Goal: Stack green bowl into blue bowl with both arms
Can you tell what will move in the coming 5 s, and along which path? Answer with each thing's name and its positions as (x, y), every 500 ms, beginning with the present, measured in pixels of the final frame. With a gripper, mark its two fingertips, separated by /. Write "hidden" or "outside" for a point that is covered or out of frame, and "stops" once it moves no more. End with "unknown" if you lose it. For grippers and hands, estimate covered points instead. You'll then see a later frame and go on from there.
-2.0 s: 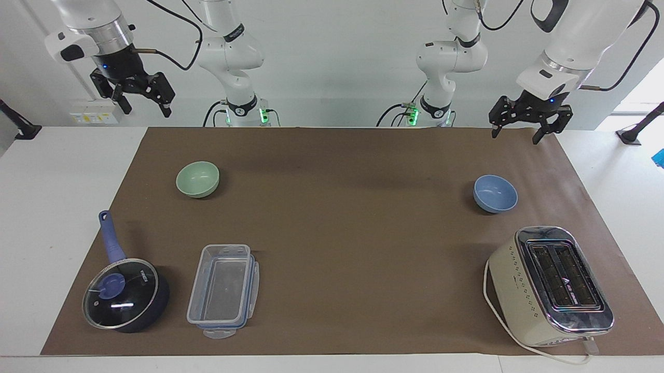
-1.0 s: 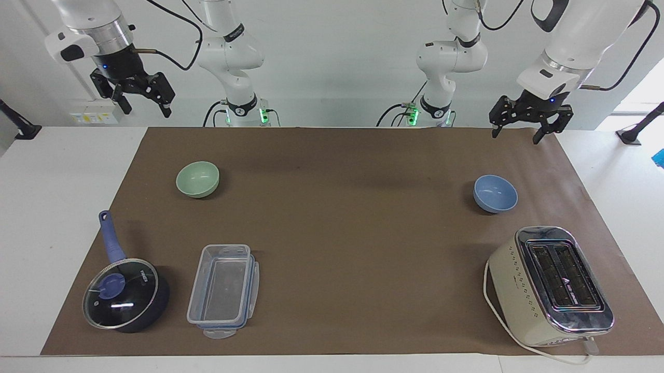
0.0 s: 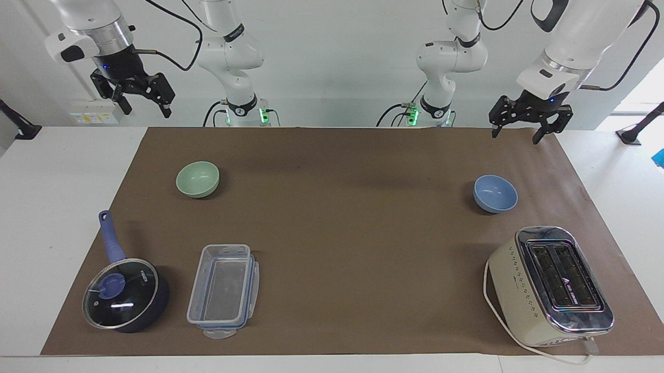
right gripper: (494, 137)/(535, 143) (494, 137)/(534, 143) (493, 137)/(534, 143) (493, 137)/(534, 143) (493, 137)/(534, 143) (495, 137)/(537, 143) (509, 143)/(549, 149) (527, 157)/(565, 162) (526, 170)/(560, 177) (510, 187)/(537, 196) (505, 195)/(521, 200)

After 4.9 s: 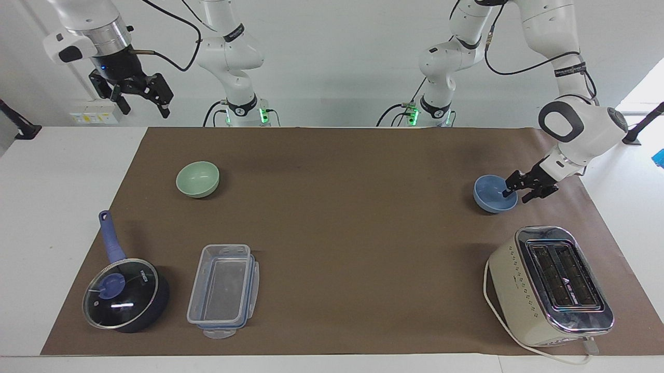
blue bowl: (496, 194) (494, 190) (474, 188) (437, 188) (381, 192) (357, 195) (352, 198) stops
left gripper: (127, 114)/(167, 117) (127, 114)/(167, 117) (127, 114)/(167, 117) (127, 114)/(167, 117) (127, 115)/(167, 118) (130, 127)/(169, 130) (145, 161)/(182, 163) (161, 186)/(195, 185) (162, 190)/(195, 188) (171, 188)/(187, 188) (180, 189)/(185, 190)
right gripper: (504, 195)/(524, 201) (507, 195)/(513, 196) (489, 194)/(493, 195) (453, 194)/(457, 195) (396, 195)/(400, 197) (371, 196)/(376, 198) (364, 200)/(374, 203) (382, 192)/(409, 197) (417, 178)/(449, 185) (470, 157)/(508, 162) (506, 143)/(548, 147)

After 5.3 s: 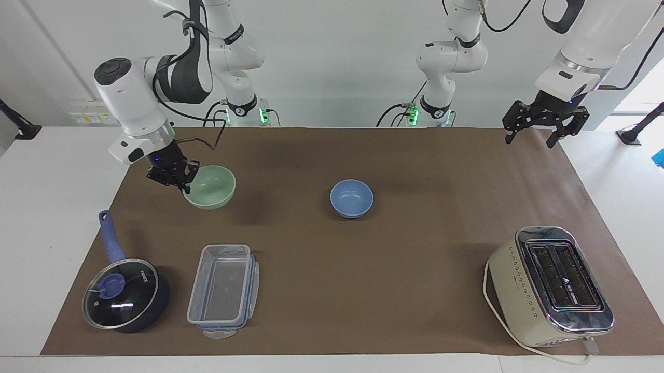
green bowl: (210, 187) (259, 185) (309, 184) (338, 187) (355, 192) stops
left gripper: (185, 192)/(189, 192) (233, 189)/(238, 189) (284, 188)/(289, 188) (314, 189)/(318, 189) (332, 193)/(336, 192) (333, 194)/(337, 193) (333, 194)/(337, 193) (332, 194)/(336, 193) (327, 197)/(339, 195) (282, 191)/(312, 191) (214, 165)/(252, 167)

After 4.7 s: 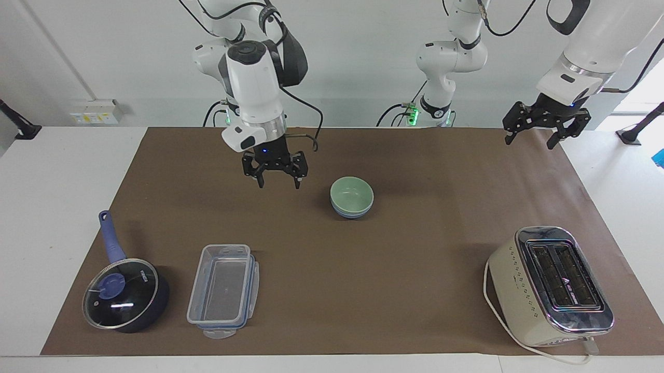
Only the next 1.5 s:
left gripper: (260, 188)/(298, 189) (192, 154)/(230, 157) (148, 125)/(188, 129) (138, 114)/(179, 118)

